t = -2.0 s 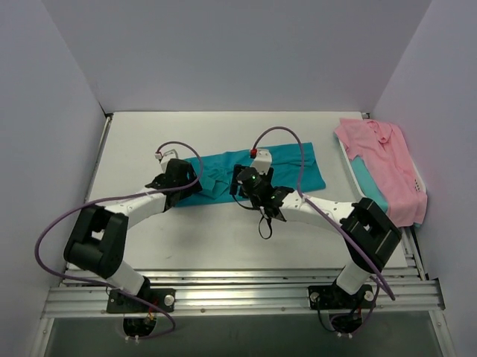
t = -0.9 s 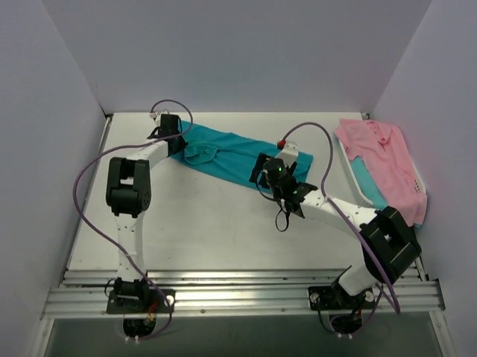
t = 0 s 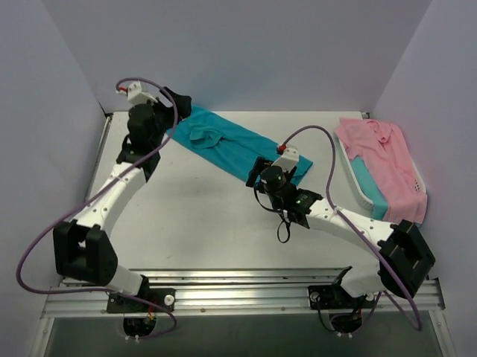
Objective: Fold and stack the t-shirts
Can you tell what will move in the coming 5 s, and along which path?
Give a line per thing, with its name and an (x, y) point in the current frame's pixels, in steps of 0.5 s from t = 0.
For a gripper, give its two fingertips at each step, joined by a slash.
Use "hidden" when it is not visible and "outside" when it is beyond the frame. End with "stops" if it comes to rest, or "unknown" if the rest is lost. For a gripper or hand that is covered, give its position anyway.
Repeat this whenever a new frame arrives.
teal t-shirt: (236, 150) (236, 151) (236, 151) (238, 151) (219, 158) (199, 169) (195, 178) stops
robot's left gripper: (171, 109)/(189, 98) (233, 199)/(251, 188) (267, 192)/(283, 179) (278, 189)/(278, 189) (211, 204)/(211, 204) (179, 214)/(179, 214) (166, 233)/(180, 218) (170, 237)/(183, 225) (179, 239)/(186, 233) (181, 236)/(181, 236) (180, 227)/(180, 227)
robot's right gripper: (252, 173)/(269, 177) (283, 172)/(300, 181) (314, 177)/(331, 188) (316, 177)/(334, 189) (283, 179)/(301, 187) (234, 211)/(252, 212) (224, 223)/(242, 224) (224, 226)/(241, 228) (228, 227)/(233, 228) (232, 229)/(232, 229) (228, 224)/(228, 224)

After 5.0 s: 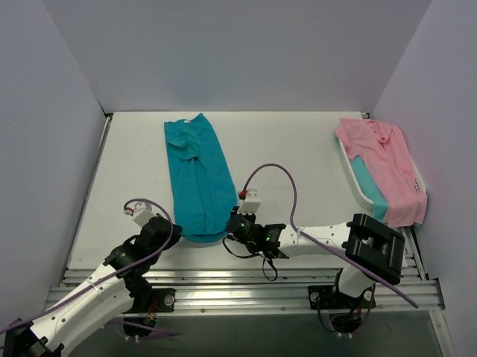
teal t-shirt: (198, 180) (195, 166) (195, 162) (197, 155) (196, 151) (195, 150) (194, 149) (194, 149) (193, 147) (194, 148) (199, 155)
robot's left gripper: (180, 227)/(180, 227) (173, 200)/(173, 200) (168, 179)/(168, 179) (169, 159)/(169, 159) (159, 159)/(174, 145) (141, 152)/(156, 136) (166, 198)/(182, 183) (168, 199)/(184, 184) (173, 188)/(186, 173) (182, 180)/(183, 179) (181, 186)/(182, 186)
robot's right gripper: (228, 224)/(228, 224) (219, 187)/(219, 187) (222, 164)/(222, 164) (218, 147)/(218, 147) (211, 141)/(231, 144) (226, 150)/(246, 153) (218, 175)/(238, 178) (207, 177)/(225, 179) (210, 172)/(227, 174) (216, 176)/(216, 176) (222, 185)/(222, 185)

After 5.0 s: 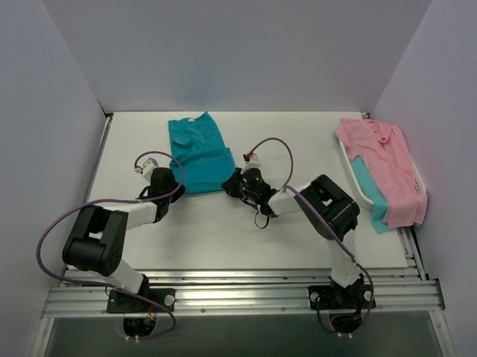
teal t-shirt: (200, 156) (202, 176) (190, 178) (187, 179) (184, 170) (175, 160) (176, 160) (181, 158) (186, 156) stops
robot's left gripper: (182, 187)/(182, 186) (178, 196)/(178, 195) (172, 194)/(172, 194) (165, 190)/(166, 189) (154, 164)/(157, 161) (140, 133)/(152, 117) (160, 135)/(176, 120) (182, 169)/(195, 157) (196, 166)/(208, 155) (195, 139)/(210, 129) (209, 162)/(224, 153)
robot's right gripper: (223, 186)/(223, 186) (219, 210)/(219, 210) (214, 190)/(214, 190) (209, 180)/(209, 180) (191, 145)/(203, 146) (230, 119)/(249, 125) (234, 143)/(253, 146) (242, 174)/(261, 177) (243, 179)/(261, 182) stops

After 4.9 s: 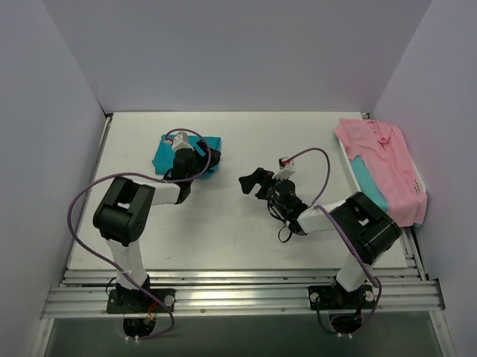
teal t-shirt: (187, 156) (187, 156) (187, 156) (187, 156) (189, 155) (193, 150) (177, 141) (139, 144) stops
robot's left gripper: (205, 161)/(220, 151) (224, 173)/(239, 165) (235, 179)/(250, 172) (197, 196)/(208, 179) (171, 189)/(177, 168) (177, 162)/(177, 160) (157, 146)/(157, 146) (120, 155)/(121, 152) (97, 150)/(103, 127) (118, 174)/(137, 156) (115, 185)/(137, 169)
robot's right gripper: (241, 178)/(259, 181) (242, 180)/(260, 183) (247, 183)/(265, 187) (253, 178)/(270, 183) (258, 175)/(275, 180) (263, 175)/(279, 182) (263, 179)/(280, 185) (262, 178)/(277, 184) (262, 178)/(277, 185) (241, 184)/(259, 187) (249, 194)/(274, 197)

